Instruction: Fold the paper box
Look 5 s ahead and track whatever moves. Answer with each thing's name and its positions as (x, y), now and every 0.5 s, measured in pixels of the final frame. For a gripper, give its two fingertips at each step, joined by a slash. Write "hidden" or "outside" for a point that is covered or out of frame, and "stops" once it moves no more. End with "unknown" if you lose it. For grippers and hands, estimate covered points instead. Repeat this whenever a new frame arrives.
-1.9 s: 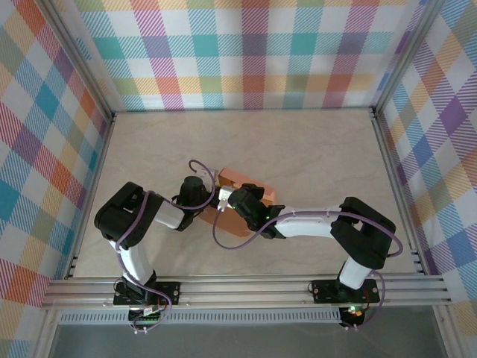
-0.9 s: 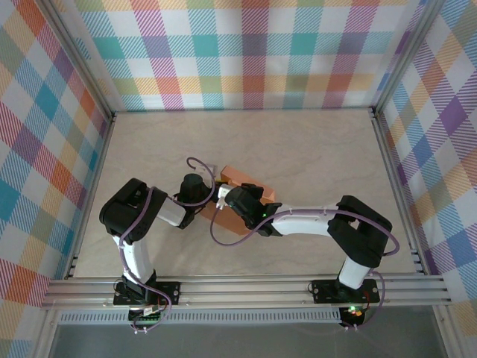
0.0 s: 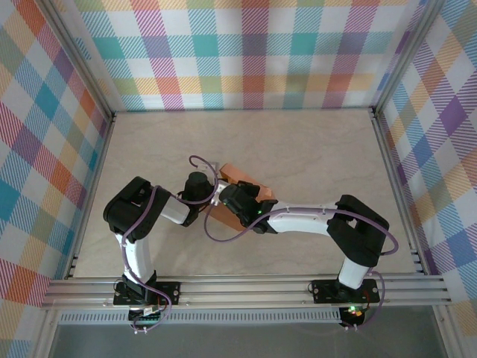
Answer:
orange paper box: (239, 196) (239, 196) (242, 195) (245, 194) (244, 194) (241, 193) (240, 192) (241, 190) (238, 191) (228, 203) (226, 206)
robot's left gripper: (227, 180)/(228, 180) (228, 180)/(228, 180) (228, 180)/(228, 180) (228, 180)/(228, 180) (238, 176)/(238, 176) (239, 171)/(239, 171) (238, 171)/(238, 171) (236, 174)/(236, 174) (224, 174)/(224, 174) (209, 185)/(209, 185) (205, 195)/(208, 198)
robot's right gripper: (242, 185)/(242, 185) (242, 188)/(243, 186) (240, 193)/(247, 180) (260, 164)/(280, 155) (281, 155)/(295, 160) (251, 170)/(261, 174) (246, 171)/(255, 175) (250, 171)/(262, 175) (277, 160)/(290, 166) (278, 164)/(292, 169) (278, 168)/(292, 174)

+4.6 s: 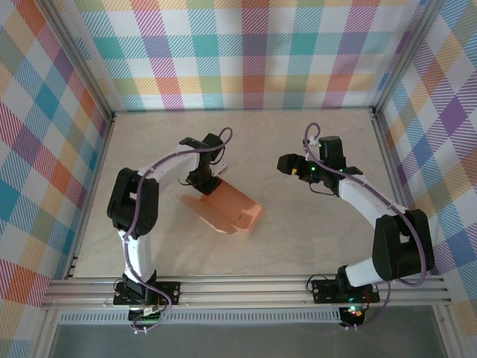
orange paper box: (226, 206) (226, 206) (227, 207) (227, 207) (227, 207) (227, 207) (237, 203) (249, 198) (259, 194) stops
robot's left gripper: (206, 192)/(206, 192) (204, 196)/(209, 199) (205, 183)/(214, 191) (189, 148)/(215, 158) (128, 186)/(156, 174) (175, 219)/(188, 209) (202, 202)/(213, 194) (239, 177)/(251, 172) (205, 179)/(222, 172) (192, 194)/(211, 188) (193, 196)/(212, 190)
robot's right gripper: (278, 164)/(292, 170) (278, 168)/(292, 173) (277, 170)/(291, 175) (257, 178)/(275, 176) (249, 180)/(267, 176) (250, 179)/(268, 175) (260, 176)/(280, 174) (282, 170)/(301, 170) (281, 185)/(295, 177) (280, 187)/(285, 182) (281, 191)/(284, 188)

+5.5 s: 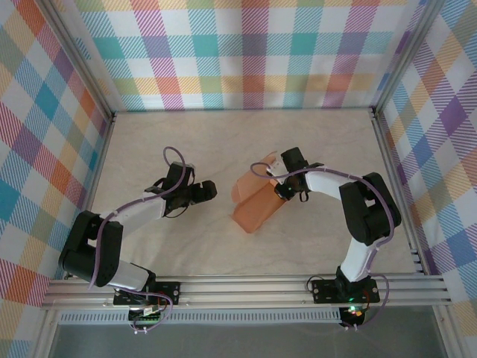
orange paper box: (258, 195) (257, 195) (257, 195) (256, 196) (257, 193) (262, 184) (266, 173) (265, 170) (263, 170) (265, 168) (265, 166)
robot's left gripper: (193, 196)/(213, 190) (195, 195)/(214, 190) (197, 197)/(216, 192) (199, 196)/(218, 192) (198, 195)/(218, 191) (218, 189)/(239, 193) (234, 177)/(250, 178) (233, 172)/(249, 172) (236, 169)/(248, 170) (242, 173)/(251, 174) (242, 171)/(256, 171)
robot's right gripper: (279, 192)/(283, 188) (276, 192)/(281, 188) (274, 193)/(279, 189) (275, 191)/(277, 188) (277, 188)/(278, 188) (288, 180)/(288, 180) (291, 177)/(291, 176) (289, 178)/(289, 178) (287, 181)/(287, 181) stops

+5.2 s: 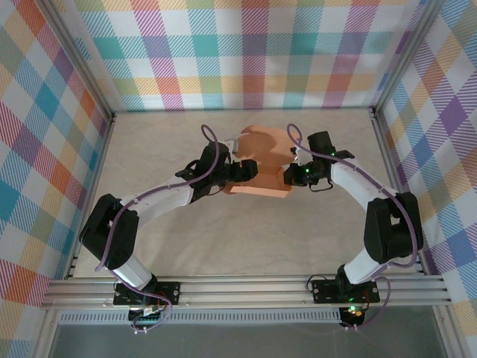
robot's left gripper: (241, 169)/(256, 167) (227, 162)/(244, 162) (229, 185)/(245, 190) (244, 173)/(263, 177) (244, 172)/(263, 175) (246, 174)/(260, 177) (248, 183)/(255, 190) (250, 188)/(250, 188) (248, 184)/(255, 192) (213, 154)/(235, 165) (196, 172)/(211, 165)
robot's right gripper: (283, 181)/(284, 181) (286, 181)/(287, 181) (287, 181)/(288, 182) (284, 181)/(285, 181) (283, 182)/(283, 182) (282, 184)/(283, 185) (282, 185)/(282, 185) (281, 187)/(281, 187) (281, 186)/(281, 187) (287, 182)/(288, 182) (294, 175)/(294, 175)

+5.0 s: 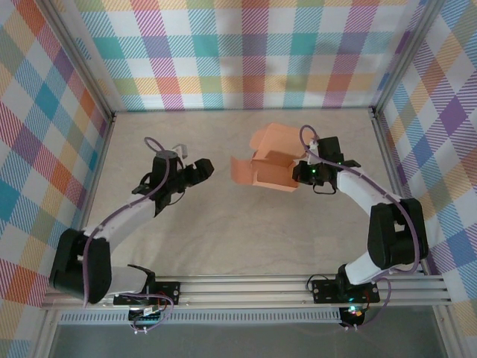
orange paper box: (274, 160) (274, 157) (277, 159) (279, 161) (280, 163) (278, 165) (277, 167) (277, 169) (276, 169) (274, 171) (272, 173)
robot's left gripper: (196, 172)/(210, 165) (225, 173)/(231, 168) (243, 167)/(246, 163) (250, 167)/(253, 165) (254, 170)/(257, 168) (255, 173)/(257, 171) (255, 176)/(258, 174) (253, 179)/(257, 177) (254, 179)/(258, 177) (250, 185)/(255, 183) (250, 189)/(254, 188)

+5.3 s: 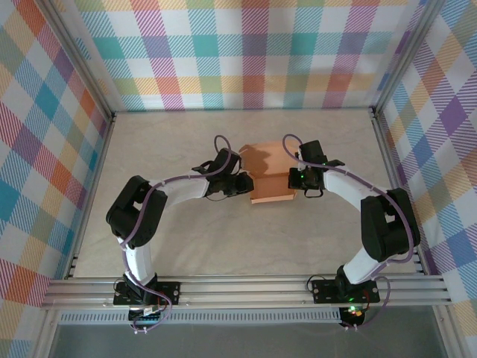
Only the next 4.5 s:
orange paper box: (271, 175) (268, 176) (266, 178) (264, 178) (263, 179) (262, 179) (262, 178) (263, 177) stops
robot's left gripper: (250, 189)/(252, 188) (246, 190)/(249, 189) (244, 190)/(249, 190) (243, 191)/(247, 191) (242, 191)/(244, 191) (240, 191)/(240, 191) (239, 192)/(241, 192) (234, 191)/(247, 192) (222, 181)/(243, 180) (194, 183)/(215, 176)
robot's right gripper: (292, 182)/(292, 182) (287, 187)/(288, 187) (286, 187)/(286, 188) (284, 188)/(285, 188) (283, 188)/(284, 188) (281, 189)/(281, 189) (280, 188)/(281, 189) (280, 189)/(280, 189) (283, 186)/(284, 186) (285, 186)/(285, 186)

